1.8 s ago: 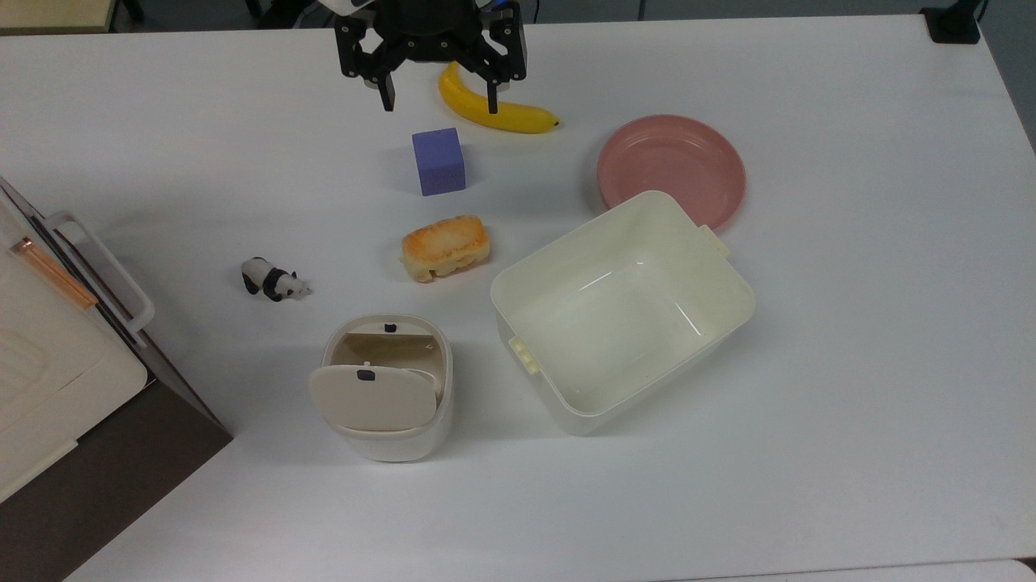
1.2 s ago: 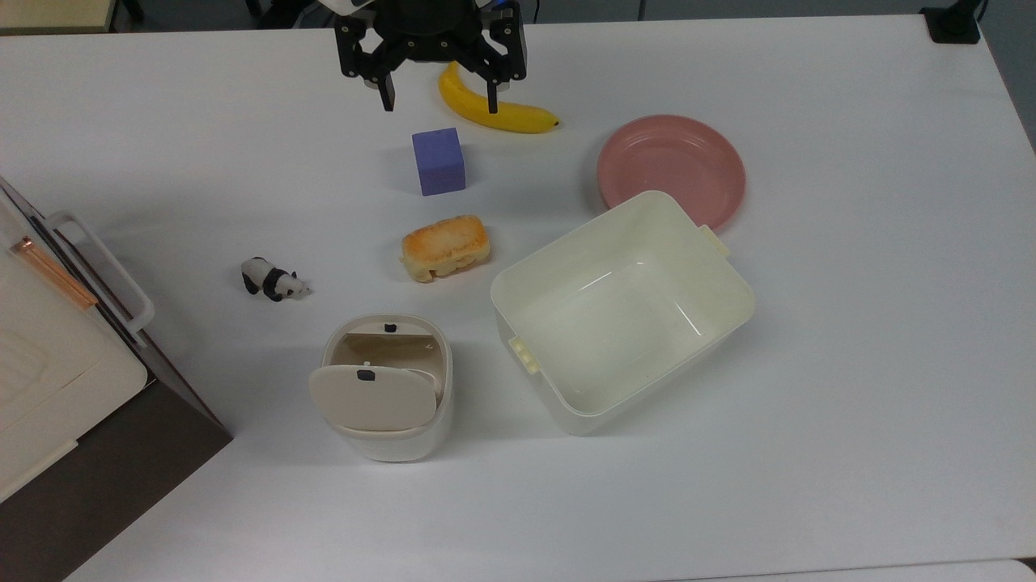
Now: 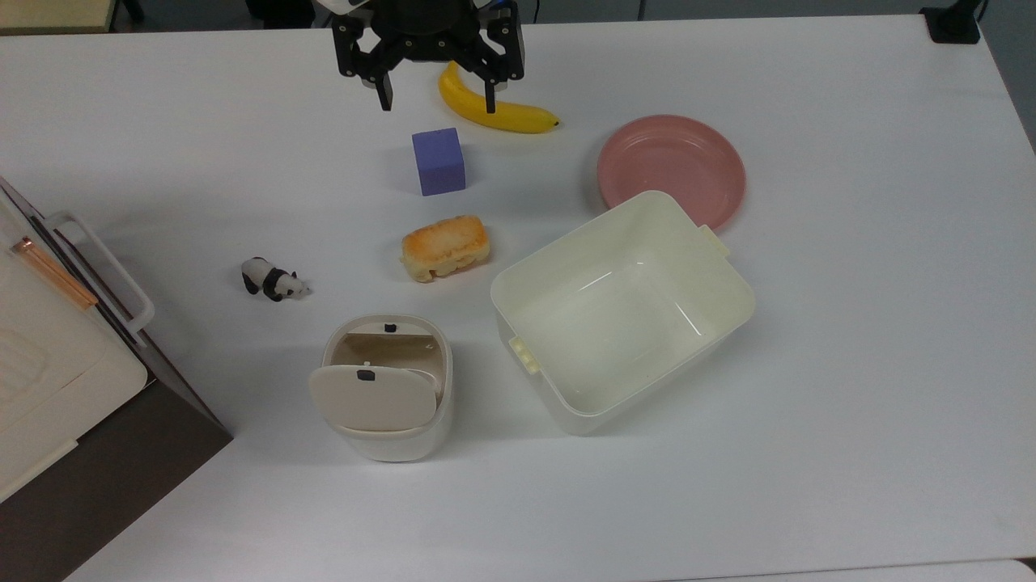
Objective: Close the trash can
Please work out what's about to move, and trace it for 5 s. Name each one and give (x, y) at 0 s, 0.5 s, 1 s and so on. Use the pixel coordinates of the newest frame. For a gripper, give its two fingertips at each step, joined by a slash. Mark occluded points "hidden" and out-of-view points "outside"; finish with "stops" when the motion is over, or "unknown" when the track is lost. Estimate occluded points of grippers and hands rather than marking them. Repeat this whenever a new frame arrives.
gripper: (393, 105)/(488, 107) (393, 107)/(487, 109) (394, 108)/(488, 109) (393, 108)/(487, 110) (394, 108)/(485, 110) (427, 158)/(451, 158) (391, 321)/(392, 321) (381, 359)/(382, 359) (363, 386)/(364, 386) (357, 403)/(358, 403) (349, 374)/(350, 375)

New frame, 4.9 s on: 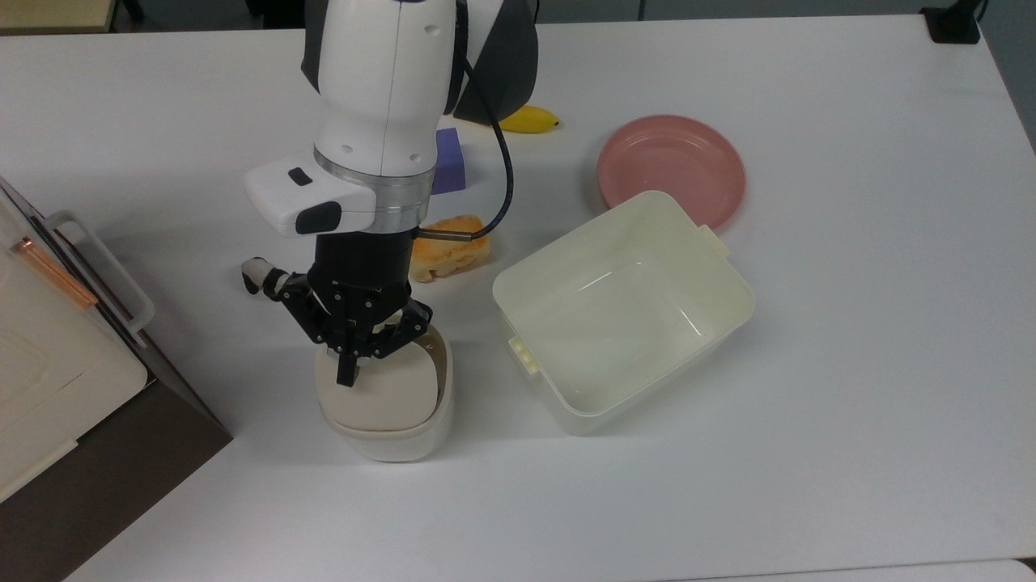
gripper: (349, 382)/(350, 382) (379, 335)/(380, 335) (386, 324)/(387, 324) (383, 327)/(384, 328) (378, 328)/(379, 328) (384, 235)/(393, 237) (379, 127)/(452, 142) (376, 103)/(469, 122) (393, 98)/(485, 113) (417, 110)/(508, 121) (420, 109)/(512, 119)

